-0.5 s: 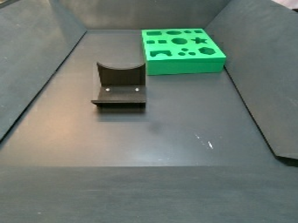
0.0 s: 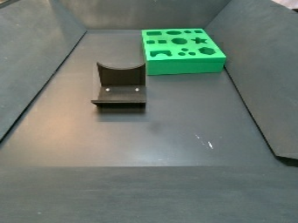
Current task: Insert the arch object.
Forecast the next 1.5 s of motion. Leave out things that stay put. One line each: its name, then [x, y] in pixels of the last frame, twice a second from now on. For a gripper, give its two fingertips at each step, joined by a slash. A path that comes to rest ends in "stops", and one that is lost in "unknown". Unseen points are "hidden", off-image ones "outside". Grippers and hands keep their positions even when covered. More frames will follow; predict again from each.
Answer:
green arch piece: hidden [175, 7] [168, 24] [158, 44]
robot gripper: outside outside [155, 22]/[180, 20] [145, 43]/[170, 41]

